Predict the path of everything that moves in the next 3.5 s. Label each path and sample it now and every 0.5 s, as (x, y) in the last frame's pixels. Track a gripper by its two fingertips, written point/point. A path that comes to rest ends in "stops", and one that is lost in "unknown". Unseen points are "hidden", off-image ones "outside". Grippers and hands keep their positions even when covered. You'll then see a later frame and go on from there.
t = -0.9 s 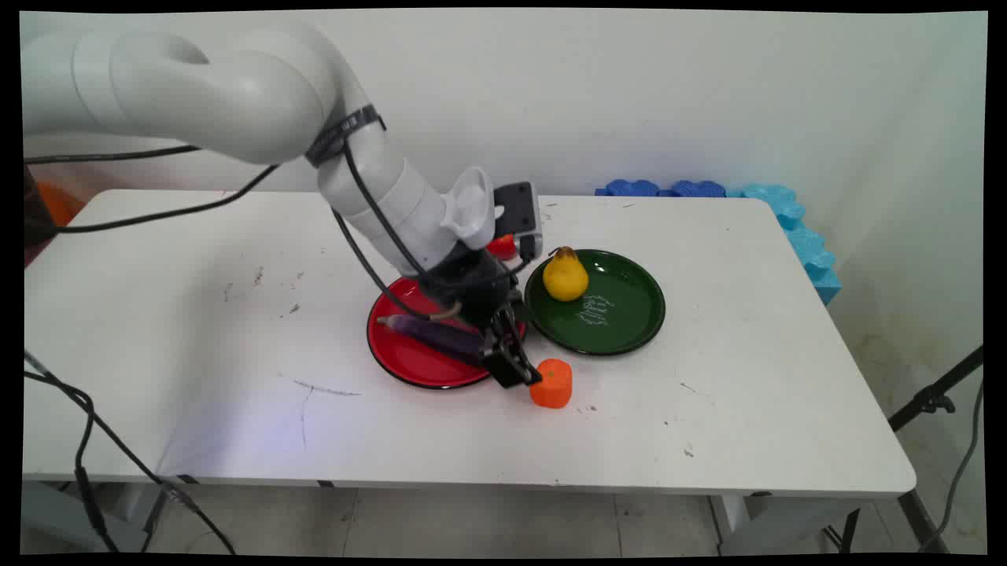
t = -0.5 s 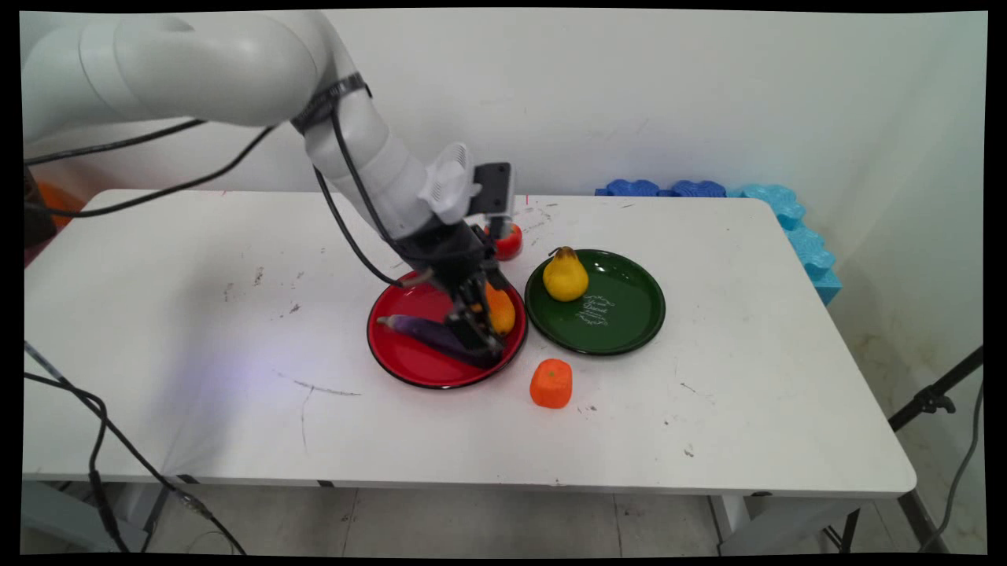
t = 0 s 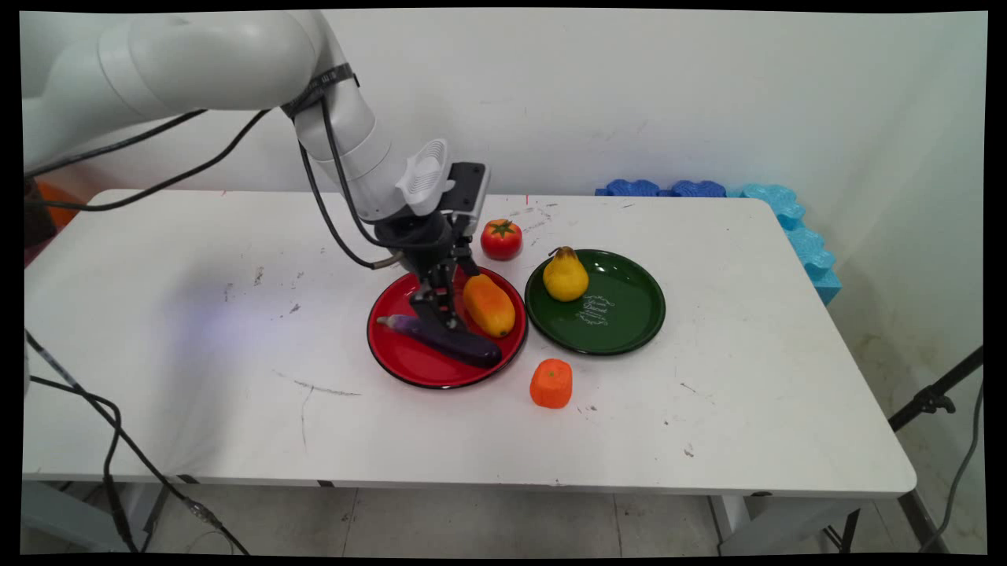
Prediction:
purple eggplant: (447, 340) (447, 340) (447, 340) (448, 338) (455, 325) (492, 295) (529, 331) (549, 384)
robot gripper: (450, 327)/(474, 275) (426, 345)/(460, 297) (428, 352)/(457, 311) (434, 350)/(453, 320) (445, 333)/(456, 313) (478, 306)/(486, 282) (520, 345)/(522, 318) (544, 396)/(543, 368)

